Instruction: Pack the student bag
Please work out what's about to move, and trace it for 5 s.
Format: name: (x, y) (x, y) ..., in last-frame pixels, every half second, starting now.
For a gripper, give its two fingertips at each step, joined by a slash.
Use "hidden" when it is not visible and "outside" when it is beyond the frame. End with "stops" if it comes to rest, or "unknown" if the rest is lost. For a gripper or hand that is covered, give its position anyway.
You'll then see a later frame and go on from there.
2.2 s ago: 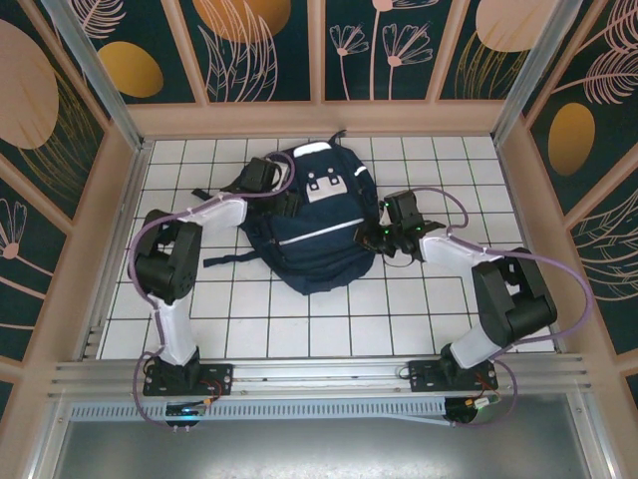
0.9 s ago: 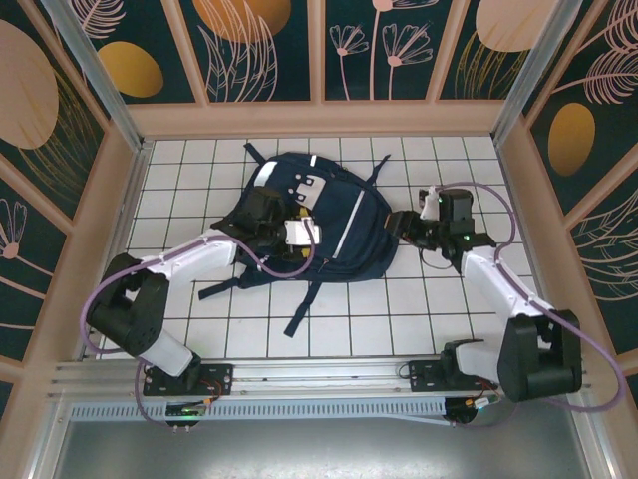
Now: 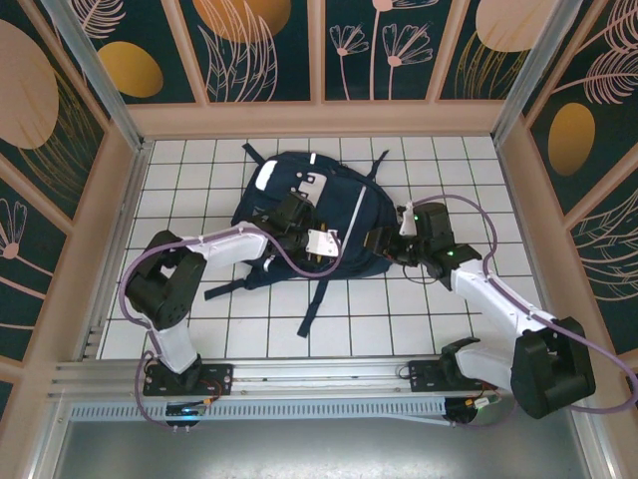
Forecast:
navy blue backpack: (315, 219) (323, 218) (323, 218) (314, 219) (306, 221) (308, 210) (319, 211) (318, 213) (316, 207) (314, 199) (312, 195)
robot's left gripper: (331, 243)/(328, 264) (339, 253)/(339, 253) (337, 250)/(337, 250) (334, 249)/(334, 249) (324, 249)/(324, 249) (299, 218)/(301, 232) (279, 209)/(290, 213) (291, 243)/(302, 233) (287, 230)/(287, 230) (278, 211)/(283, 210) (254, 234)/(269, 225)
robot's right gripper: (369, 239)/(376, 249) (342, 257)/(352, 266) (342, 251)/(353, 258) (345, 252)/(345, 252) (363, 241)/(363, 241) (334, 257)/(334, 257) (306, 256)/(306, 256) (294, 257)/(294, 257) (312, 248)/(312, 248) (316, 249)/(316, 249) (294, 256)/(303, 256)

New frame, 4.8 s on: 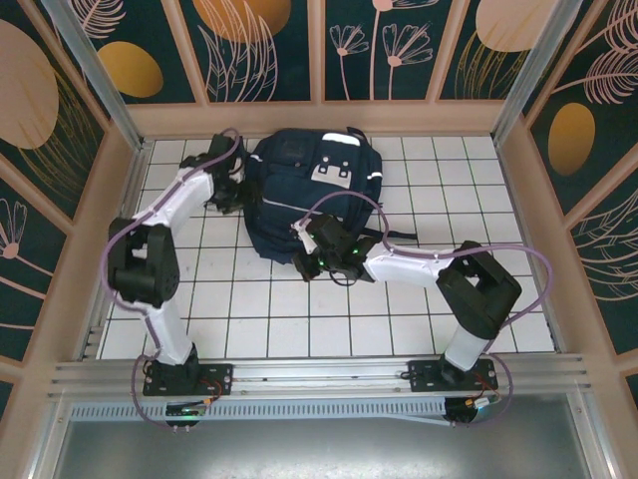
navy blue backpack: (312, 195) (312, 196) (312, 196) (312, 195) (312, 196) (312, 197) (310, 206) (310, 207) (306, 209) stops
robot's left gripper: (253, 212)/(268, 205) (263, 223)/(275, 210) (271, 219)/(275, 214) (274, 212)/(274, 212) (276, 214)/(276, 214) (269, 203)/(269, 203) (247, 191)/(259, 183) (256, 227)/(267, 215) (265, 231)/(275, 219) (265, 225)/(265, 225) (271, 222)/(271, 222)
robot's right gripper: (299, 261)/(299, 261) (288, 228)/(300, 232) (288, 231)/(300, 239) (291, 228)/(302, 236) (311, 233)/(311, 233) (340, 235)/(340, 235) (285, 242)/(285, 242) (278, 243)/(278, 243) (269, 251)/(269, 251) (290, 253)/(290, 253) (309, 239)/(309, 239)

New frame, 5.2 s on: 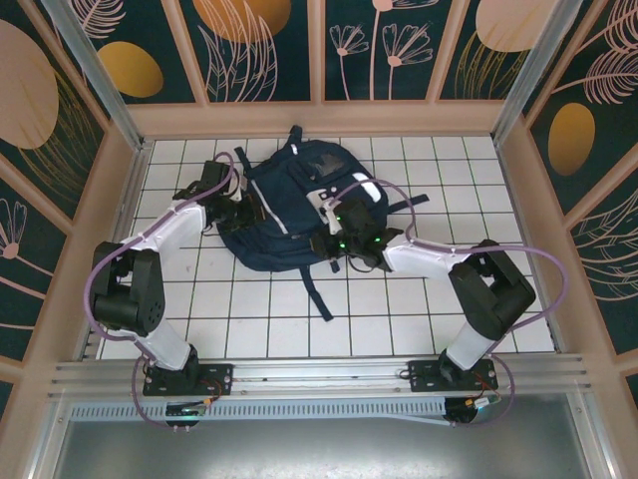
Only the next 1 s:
robot's left gripper: (269, 222)/(270, 221) (208, 188)/(240, 181) (202, 222)/(237, 227)
robot's right gripper: (317, 239)/(325, 240) (373, 179)/(401, 189) (444, 231)/(472, 248)

